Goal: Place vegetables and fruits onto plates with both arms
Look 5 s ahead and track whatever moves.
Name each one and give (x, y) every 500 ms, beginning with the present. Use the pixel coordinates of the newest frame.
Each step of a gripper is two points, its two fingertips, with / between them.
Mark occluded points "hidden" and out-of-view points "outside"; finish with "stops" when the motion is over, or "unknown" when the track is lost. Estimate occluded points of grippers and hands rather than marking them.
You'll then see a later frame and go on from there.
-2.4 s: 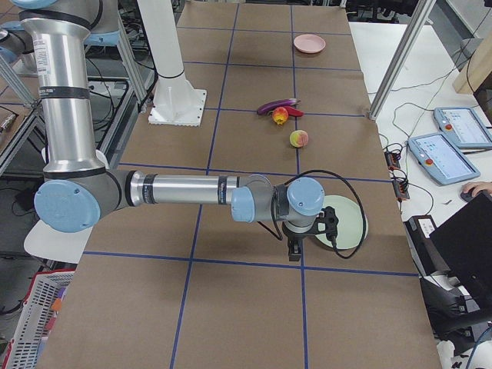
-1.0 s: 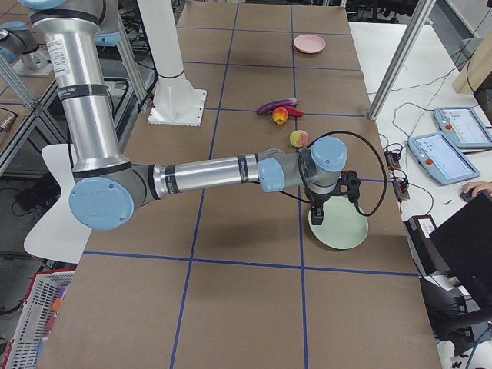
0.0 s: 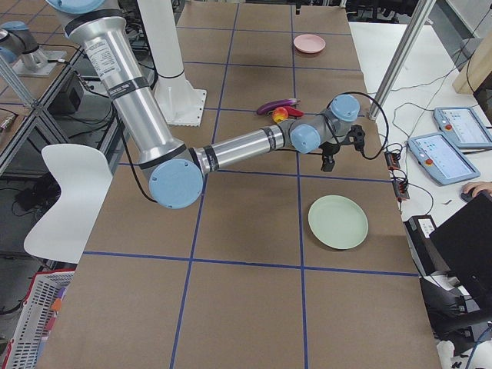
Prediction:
robot's left gripper: (297, 8)/(297, 15) (294, 36)/(297, 44) (286, 58)/(292, 66) (286, 62)/(292, 71) (286, 62)/(292, 71) (286, 62)/(292, 71) (286, 62)/(292, 70) (286, 62)/(293, 70) (286, 62)/(293, 70) (287, 62)/(293, 70) (283, 67)/(290, 75)
robot's right gripper: (321, 149)/(323, 169) (321, 135)/(321, 153) (315, 126)/(314, 143) (311, 121)/(306, 135) (305, 125)/(300, 138) (305, 125)/(300, 138) (306, 123)/(300, 136) (303, 127)/(297, 139) (302, 131)/(297, 142) (302, 132)/(297, 142) (309, 127)/(305, 138)

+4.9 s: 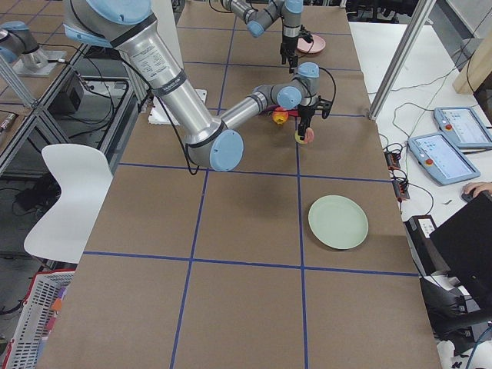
yellow-pink peach: (304, 135) (318, 144) (332, 152) (344, 164) (352, 184) (349, 202) (345, 218) (336, 224) (334, 228) (333, 230) (332, 233)
purple eggplant: (277, 105) (277, 105) (277, 105) (277, 105) (277, 105) (277, 105) (277, 105) (278, 105) (289, 88) (302, 67) (315, 47)
robot's left gripper: (284, 65)/(291, 73) (281, 78)/(289, 87) (286, 89)/(293, 97) (288, 92)/(294, 100) (287, 95)/(293, 103) (286, 97)/(291, 104) (286, 99)/(290, 105) (288, 100)/(290, 103) (298, 90)/(301, 92) (311, 73)/(314, 76) (326, 43)/(328, 46)
robot's right gripper: (307, 129)/(302, 139) (322, 124)/(317, 136) (335, 138)/(334, 151) (345, 155)/(346, 169) (352, 175)/(354, 189) (351, 196)/(355, 212) (345, 207)/(349, 222) (335, 214)/(339, 229) (331, 222)/(335, 236) (335, 207)/(339, 224) (334, 167)/(334, 186)

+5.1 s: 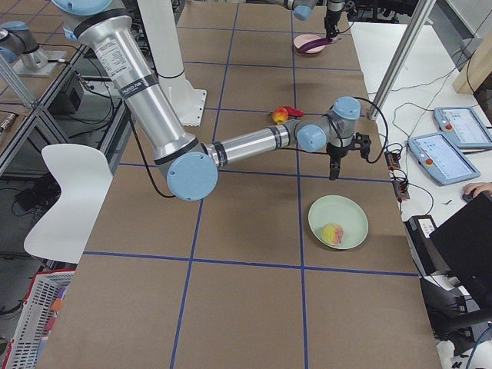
robot's left gripper: (327, 39)/(329, 42) (332, 28)/(334, 31) (330, 33)/(331, 36) (326, 37)/(326, 41) (323, 38)/(323, 41) (327, 27)/(327, 38) stops
robot's right gripper: (332, 160)/(331, 178) (316, 129)/(313, 144) (304, 118)/(300, 131) (300, 115)/(295, 128) (298, 114)/(294, 127) (290, 114)/(287, 127) (285, 104)/(283, 118) (283, 102)/(281, 116) (282, 104)/(281, 118) stops

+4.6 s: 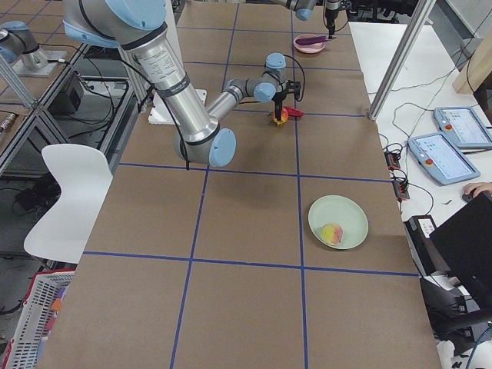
red-yellow pomegranate: (280, 115) (282, 114) (283, 112) (288, 109) (299, 110) (308, 127) (314, 138) (317, 146) (320, 153) (322, 159) (325, 172)
robot's left gripper: (328, 29)/(330, 39) (328, 29)/(329, 39) (328, 29)/(330, 39) (327, 35)/(329, 45) (316, 54)/(320, 61) (297, 79)/(300, 86) (290, 96)/(292, 103) (289, 105)/(289, 112) (286, 110)/(286, 115) (287, 110)/(287, 113) (300, 95)/(301, 97)
robot's right gripper: (280, 106)/(279, 119) (281, 108)/(280, 121) (282, 108)/(281, 119) (288, 100)/(287, 111) (300, 102)/(299, 114) (308, 119)/(309, 131) (316, 132)/(318, 145) (318, 139)/(321, 152) (318, 143)/(322, 156) (319, 146)/(323, 159) (323, 161)/(329, 174)

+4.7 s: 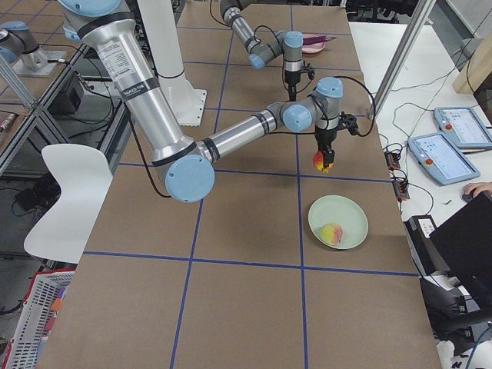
red-yellow pomegranate: (323, 161) (327, 182) (327, 197) (323, 208) (321, 214) (320, 217) stops
red chili pepper: hidden (320, 74) (322, 60) (327, 38) (326, 31) (322, 34) (316, 38) (311, 44) stops
robot's left gripper: (292, 105)/(292, 107) (309, 83)/(311, 86) (324, 55)/(325, 58) (325, 34)/(326, 37) (323, 25)/(323, 29) (318, 29)/(318, 33) (313, 37)/(313, 40) (308, 41)/(308, 45) (310, 33)/(310, 42) (307, 17)/(304, 25) (297, 7)/(293, 13)
robot's right gripper: (321, 153)/(326, 166) (327, 172)/(333, 185) (326, 197)/(334, 211) (327, 198)/(337, 216) (330, 189)/(339, 206) (330, 169)/(336, 187) (329, 159)/(334, 177) (329, 152)/(333, 171) (322, 144)/(324, 162) (306, 149)/(308, 168) (295, 171)/(297, 192)

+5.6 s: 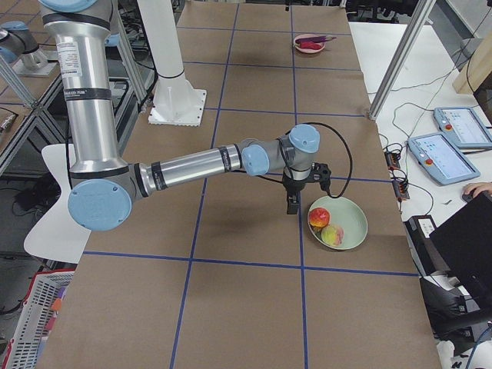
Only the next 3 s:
robot's left gripper: (290, 5)/(287, 11) outside/(288, 3) outside outside outside stops
robot's right gripper: (288, 191)/(290, 213) (286, 203)/(287, 227) (275, 217)/(275, 244) (269, 224)/(267, 251) stops

